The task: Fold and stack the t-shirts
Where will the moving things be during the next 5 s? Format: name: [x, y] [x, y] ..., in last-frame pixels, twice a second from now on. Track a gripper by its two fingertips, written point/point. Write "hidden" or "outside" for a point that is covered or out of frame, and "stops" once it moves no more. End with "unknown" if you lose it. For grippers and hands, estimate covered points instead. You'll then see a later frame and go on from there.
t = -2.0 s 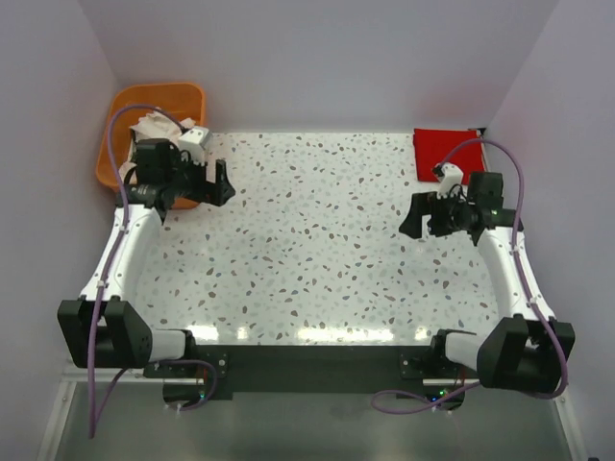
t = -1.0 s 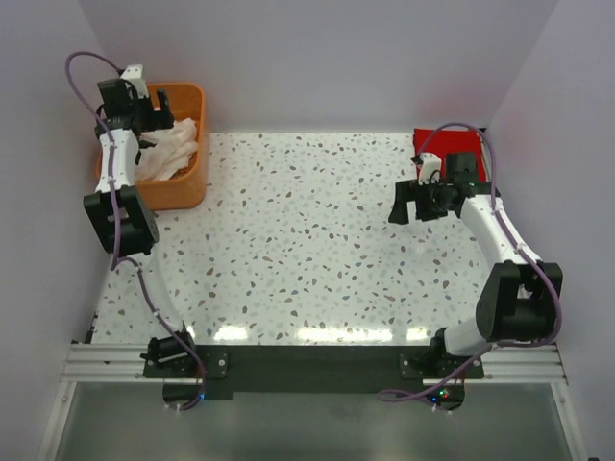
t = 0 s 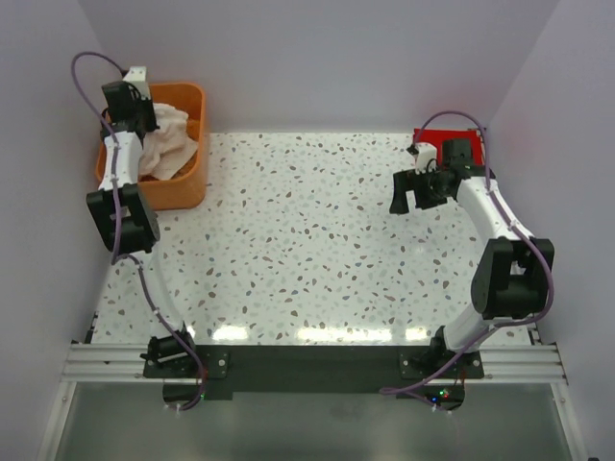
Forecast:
white t-shirt with robot print: [163, 142] [168, 62] [280, 87] [307, 187] [313, 210] [313, 210] [313, 210] [331, 214] [334, 219] stops
robot's left gripper: [152, 117]/[153, 117] outside [226, 30]/[243, 37] [223, 157]/[248, 160] [248, 203]/[267, 212] [267, 199]/[280, 211] [287, 200]/[291, 205] [264, 188]/[264, 188] [236, 232]/[236, 232] [209, 228]/[228, 237] [222, 224]/[239, 231]
robot's right gripper: [391, 211]/[417, 204] [394, 208]/[421, 200] [397, 215]/[424, 206] [396, 226]/[422, 212] [369, 231]/[389, 218] [373, 237]/[387, 229] [376, 233]/[377, 233] [408, 232]/[408, 232] [410, 242]/[410, 242] stops

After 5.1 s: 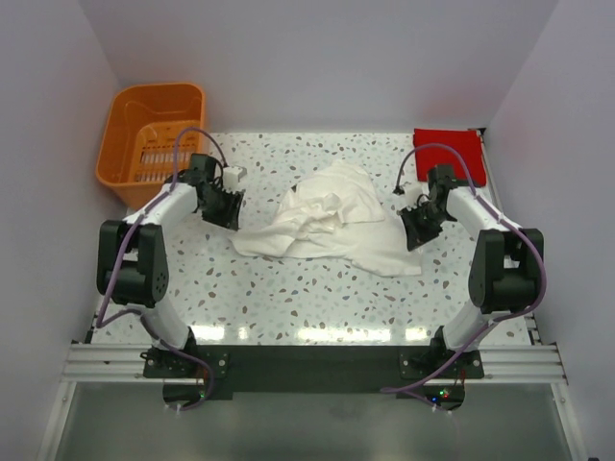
white t-shirt with robot print: [338, 221] [338, 221] [338, 221] [335, 219] [333, 197] [343, 153] [354, 156] [347, 116] [383, 65] [374, 115] [345, 162]
robot's left gripper: [226, 225]/[238, 229] [224, 229]/[226, 230] [227, 232]/[228, 232] [229, 228]/[229, 228] [228, 161]/[228, 161] [180, 78]/[180, 78] [171, 66]/[171, 66] [215, 16]/[215, 16] outside [241, 146]/[241, 146] [242, 166]/[242, 166]
robot's right gripper: [409, 249]/[412, 247] [406, 261]/[420, 256] [408, 273]/[424, 266] [415, 268]/[415, 268] [432, 184]/[432, 184] [514, 92]/[514, 92] [563, 50]/[564, 50] outside outside [456, 150]/[456, 150] [462, 165]/[462, 165]

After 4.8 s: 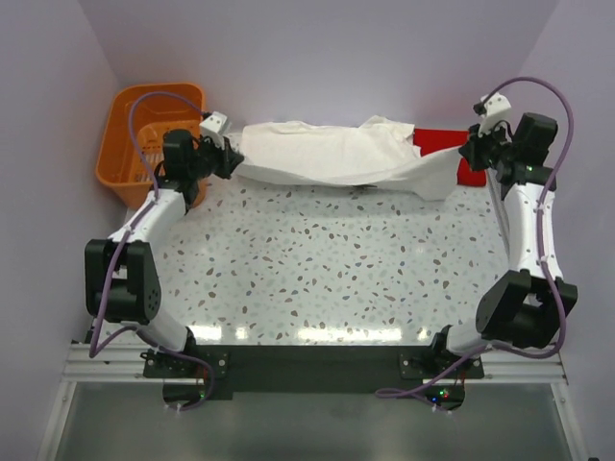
white t-shirt with robot print: [346, 157] [344, 176] [342, 195] [341, 199] [339, 203] [333, 212] [332, 214] [332, 214] [332, 214] [333, 217] [333, 226]
robot's left gripper: [243, 157]/[243, 157] [235, 212]/[236, 212] [230, 211]/[239, 224] [242, 222]/[249, 229] [232, 244]/[234, 247] [232, 227]/[238, 234] [276, 225]/[280, 236] [363, 263]/[357, 279] [380, 285]/[371, 298] [377, 288]/[377, 288] [368, 302]/[365, 306]
robot's right gripper: [461, 149]/[462, 149] [452, 233]/[457, 226] [442, 235]/[451, 224] [424, 235]/[430, 230] [430, 270]/[434, 266] [425, 256]/[427, 251] [418, 246]/[422, 242] [420, 257]/[423, 254] [420, 258]/[424, 254] [424, 266]/[427, 263] [432, 300]/[436, 295]

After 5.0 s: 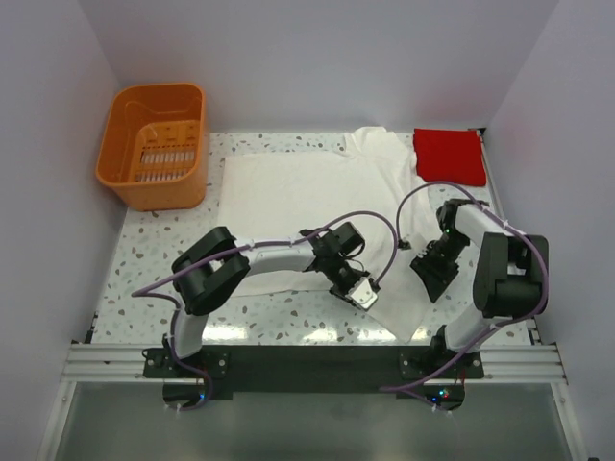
white t-shirt with robot print: [332, 227] [332, 227] [332, 227] [329, 235] [326, 241] stops
robot's left gripper: [368, 301]/[362, 308] [315, 226]/[314, 238] [237, 248]/[241, 256] [219, 262]/[222, 267] [217, 264]/[221, 273] [227, 210]/[234, 220] [227, 218]/[235, 226] [224, 226]/[231, 234] [233, 165]/[244, 175] [229, 151]/[243, 161] [232, 148]/[238, 164]
robot's right gripper: [432, 301]/[436, 295] [424, 253]/[429, 248] [421, 270]/[426, 266] [421, 296]/[425, 291] [415, 282]/[419, 278] [417, 201]/[421, 199] [414, 206]/[418, 204] [424, 213]/[429, 211] [412, 157]/[425, 153] [391, 158]/[406, 155] [390, 148]/[409, 145]

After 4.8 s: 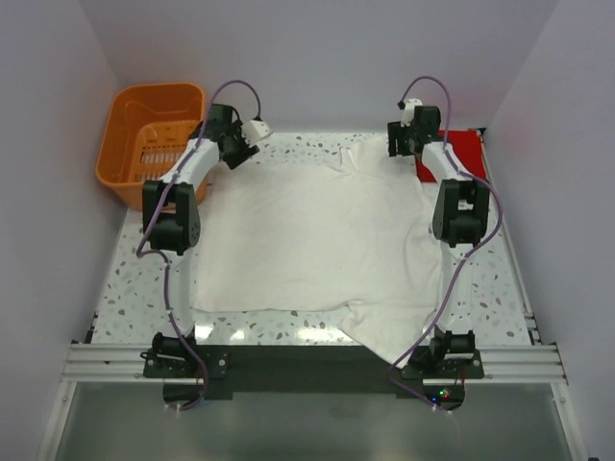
white t-shirt with robot print: [326, 242] [326, 242] [326, 242] [326, 242] [326, 242] [326, 242] [326, 242] [326, 242] [325, 243] [325, 248] [326, 256]
robot's left gripper: [231, 147]/[241, 162] [225, 152]/[228, 167] [224, 165]/[225, 173] [225, 172]/[225, 172] [225, 172]/[225, 172] [225, 171]/[225, 171] [227, 173]/[227, 173] [223, 166]/[223, 166] [219, 168]/[219, 168] [217, 173]/[217, 173] [215, 195]/[215, 195]
robot's right gripper: [389, 150]/[407, 147] [389, 147]/[408, 144] [388, 145]/[408, 143] [385, 146]/[404, 146] [384, 147]/[398, 147] [389, 150]/[390, 150] [390, 150]/[390, 150] [395, 134]/[396, 134] [406, 142]/[407, 142] [411, 151]/[411, 151] [413, 176]/[413, 176]

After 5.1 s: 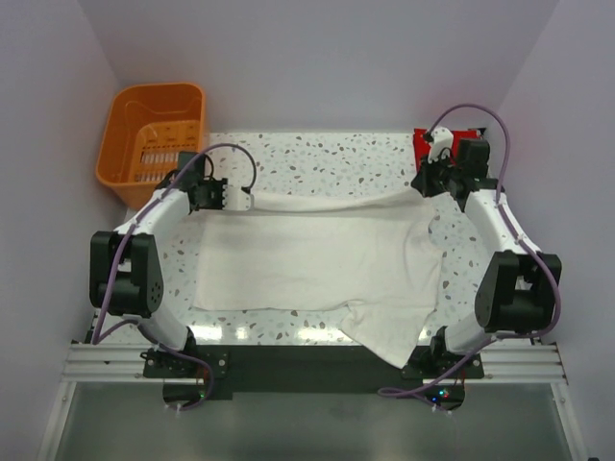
robot's left gripper: [214, 195]/[214, 195] [213, 206]/[213, 206] [212, 220]/[212, 220] [226, 206]/[225, 218] [309, 183]/[314, 197] [343, 194]/[350, 203] [361, 204]/[368, 213] [374, 210]/[376, 212] [371, 223]/[371, 224] [359, 246]/[358, 249] [354, 251]/[350, 259]
robot's right gripper: [413, 183]/[413, 183] [411, 208]/[411, 208] [411, 211]/[411, 211] [403, 232]/[414, 226] [402, 217]/[416, 213] [404, 224]/[416, 221] [406, 233]/[417, 230] [409, 229]/[420, 226] [412, 213]/[422, 210] [404, 220]/[411, 218] [397, 237]/[404, 235]

